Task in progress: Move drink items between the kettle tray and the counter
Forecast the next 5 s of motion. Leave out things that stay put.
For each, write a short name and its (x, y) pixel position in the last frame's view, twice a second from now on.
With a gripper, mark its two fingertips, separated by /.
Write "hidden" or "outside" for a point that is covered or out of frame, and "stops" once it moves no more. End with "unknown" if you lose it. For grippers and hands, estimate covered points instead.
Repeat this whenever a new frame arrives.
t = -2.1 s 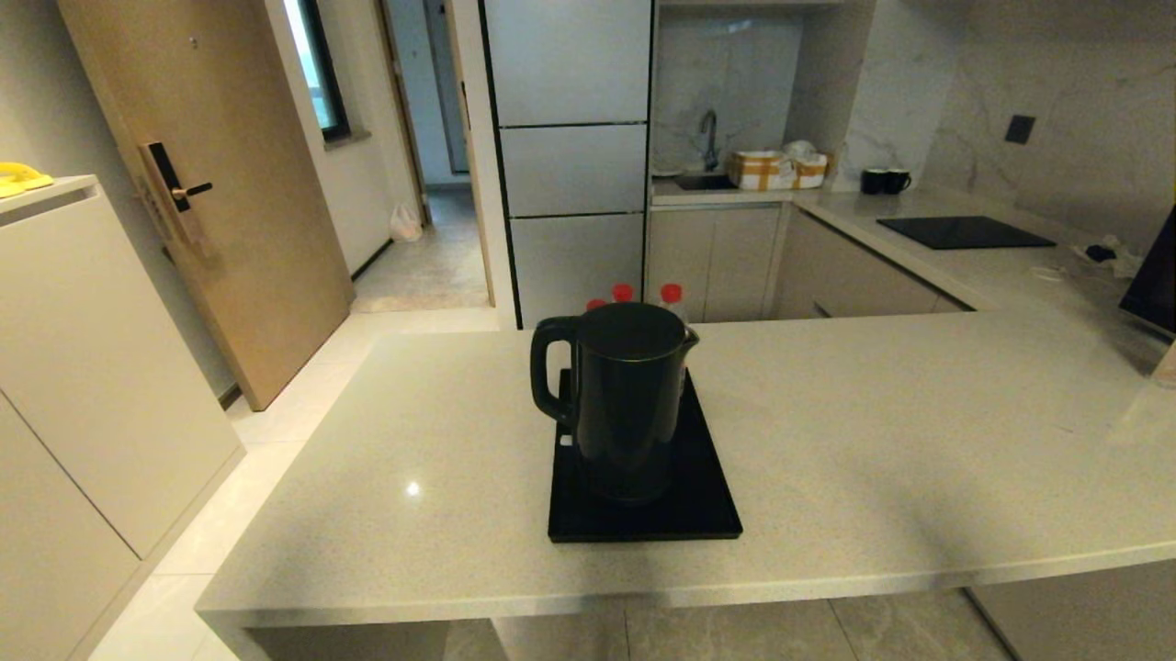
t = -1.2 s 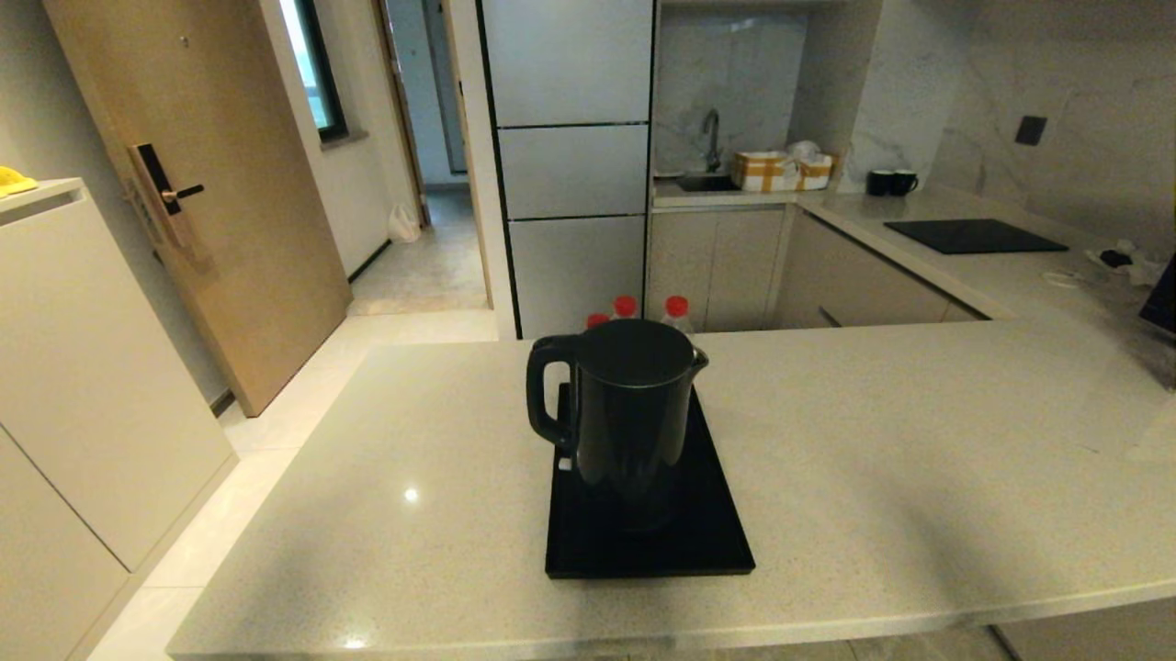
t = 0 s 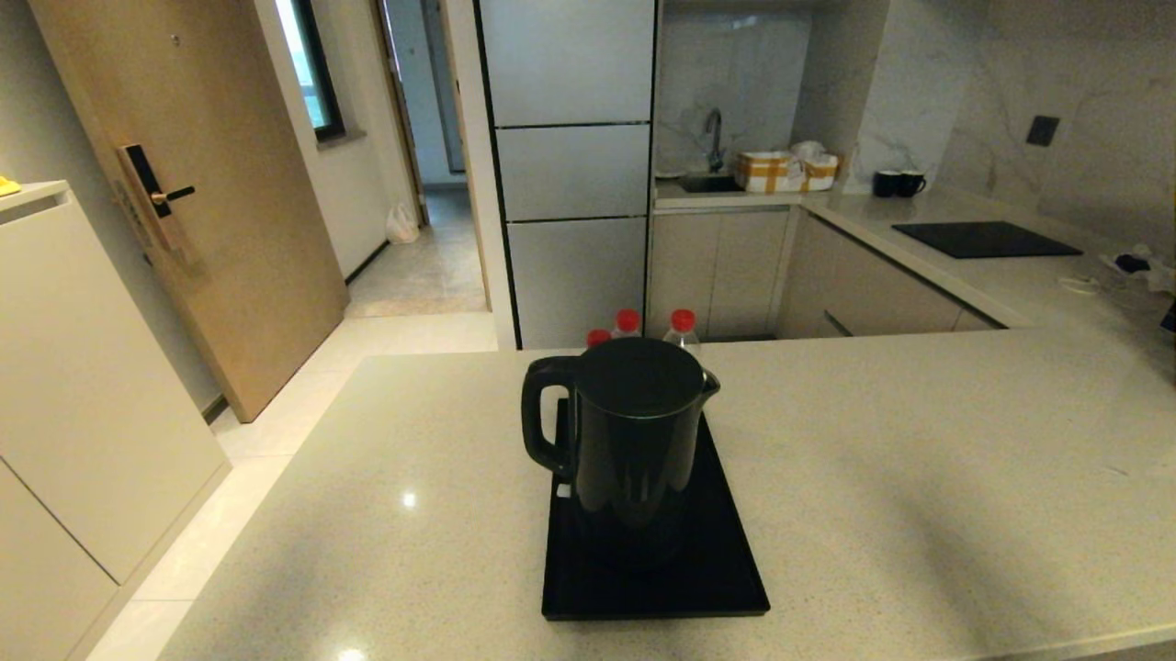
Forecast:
robot's left gripper: outside outside (329, 450)/(331, 452) (440, 454)/(456, 465) (454, 418)/(510, 442) (483, 398)/(554, 427) (495, 382)/(570, 408) (509, 368)/(582, 395) (532, 376)/(568, 390) (543, 379)/(560, 385) (545, 358)/(563, 364)

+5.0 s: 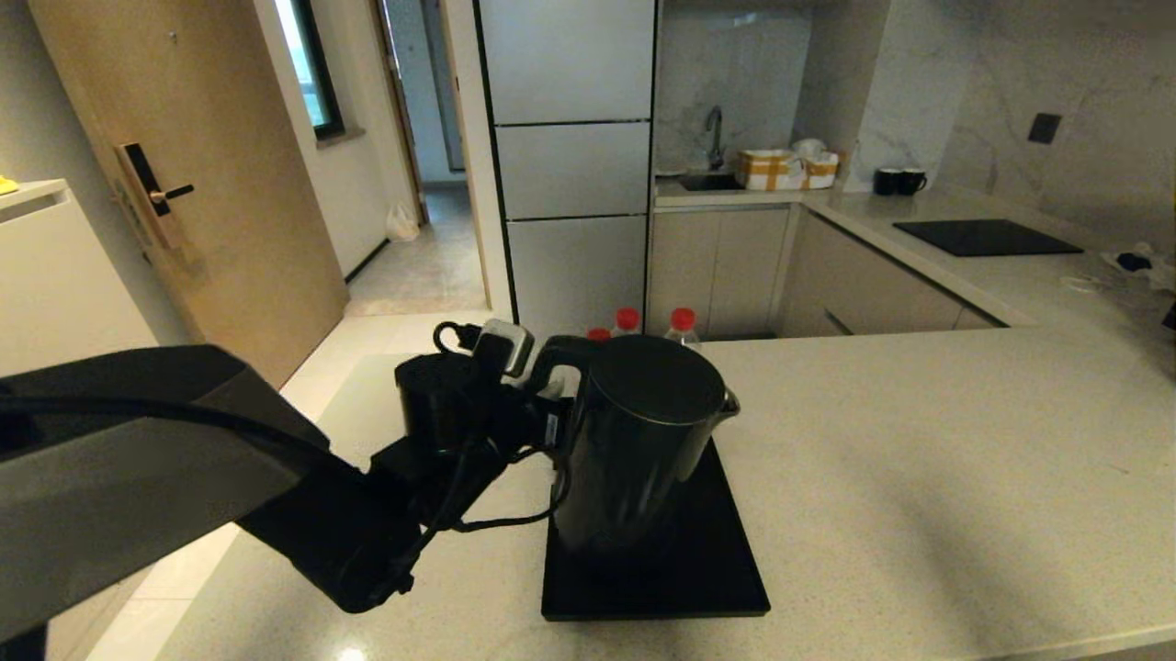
black electric kettle: (632, 446) (582, 406) (533, 365) (501, 365) (483, 393) (468, 426) (448, 440) stops
red-capped water bottle: (597, 391) (590, 390) (582, 388) (576, 381) (567, 371) (532, 355) stops
robot's left gripper: (545, 358)/(563, 364) (532, 324)/(551, 326) (439, 286)/(456, 285) (404, 315)/(422, 314) (399, 325)/(417, 325) (378, 366)/(396, 365) (360, 412)/(377, 412) (359, 428)/(376, 429) (360, 431)/(376, 432) (360, 432)/(377, 432) (352, 432)/(386, 434)

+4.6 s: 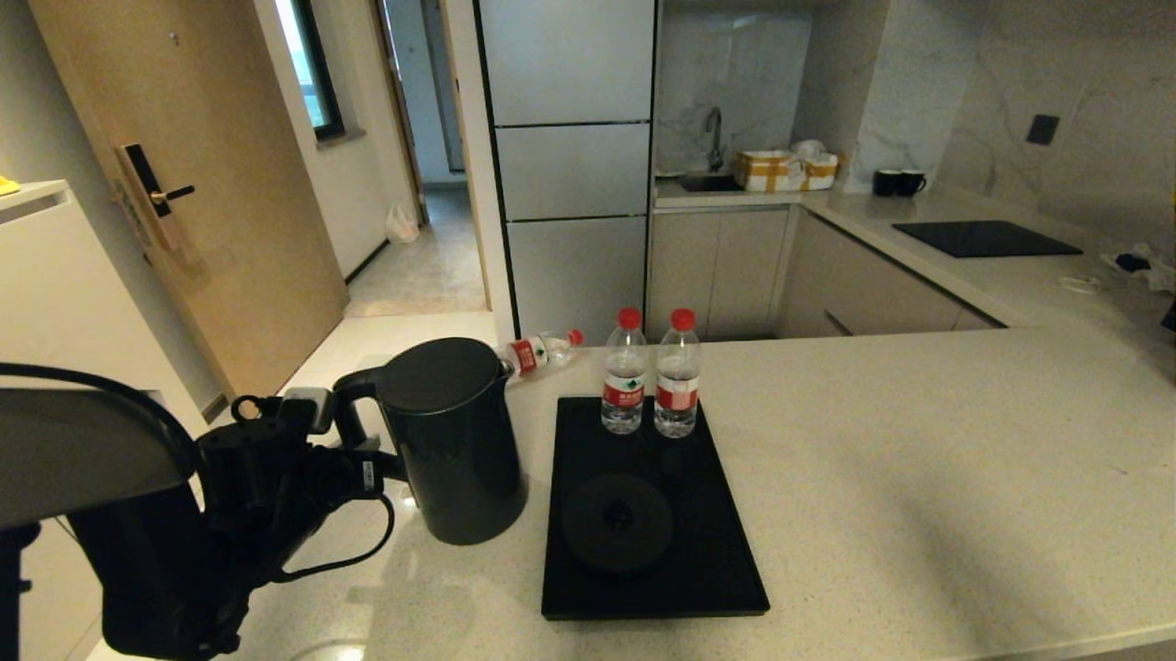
robot's left gripper: (360, 431)/(376, 432) (348, 431)/(390, 433) (332, 423)/(399, 427) (300, 441)/(382, 445) (235, 446)/(300, 449) (10, 345)/(17, 345) outside outside outside outside outside

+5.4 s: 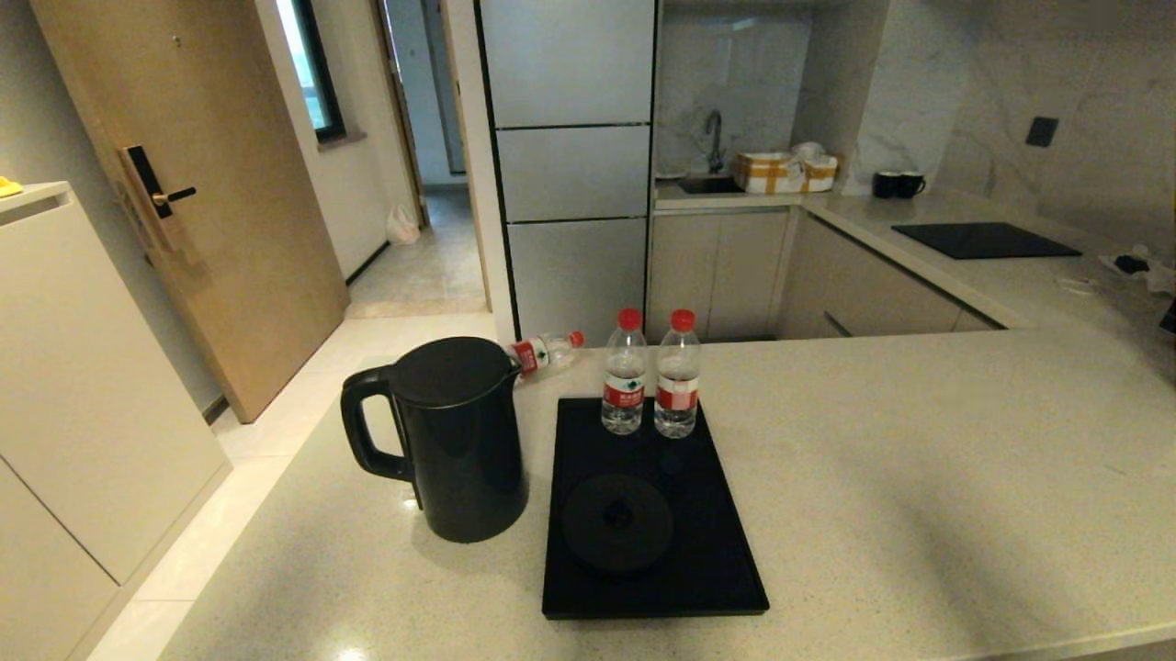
black electric kettle: (450, 437) (450, 437) (450, 437) (450, 437) (450, 437) (450, 437) (449, 442) (443, 459) (437, 474) stops
red-capped water bottle: (678, 376) (678, 376) (678, 376) (678, 376) (678, 376) (678, 376) (679, 380) (682, 392) (685, 402) stops

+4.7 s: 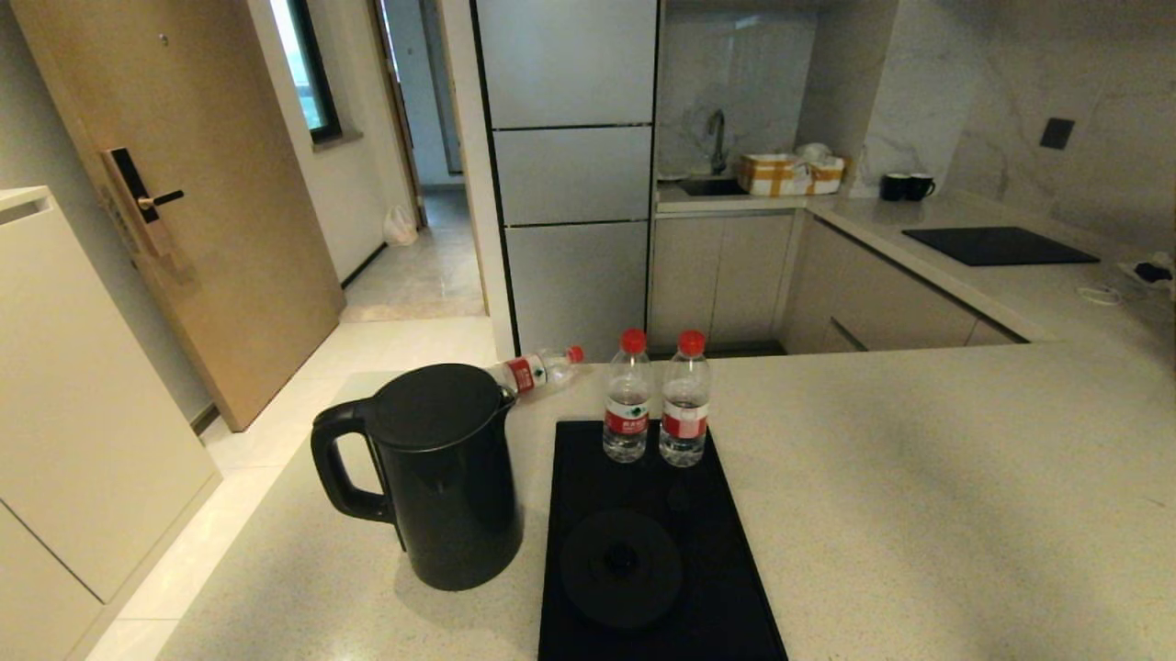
red-capped water bottle: (685, 402) (685, 402) (685, 402) (685, 402) (685, 402) (685, 402) (685, 402) (691, 399) (720, 379) (761, 375) (851, 483)
robot's right gripper: outside (1140, 492)/(1143, 492) (854, 448)/(894, 440) (726, 417)/(783, 403) (685, 397)/(747, 384) (679, 395)/(743, 382) (663, 385)/(726, 372) (671, 393)/(712, 384) (680, 388)/(710, 383) (739, 367)/(776, 363) (824, 471)/(867, 468)

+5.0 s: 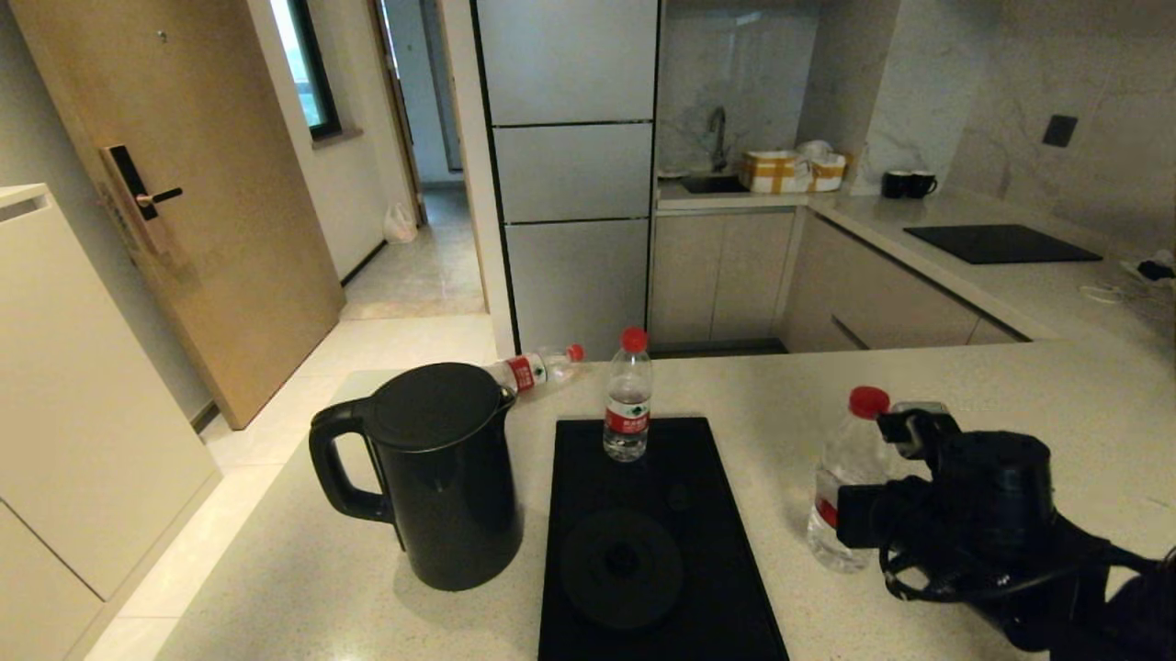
red-capped water bottle: (851, 483) (894, 510) (890, 517) stops
robot's right gripper: (824, 471)/(867, 468) (868, 514)/(912, 524) (841, 515)/(912, 524) (826, 525)/(911, 529) (844, 519)/(937, 516) (934, 444)/(1026, 441) outside outside outside outside outside

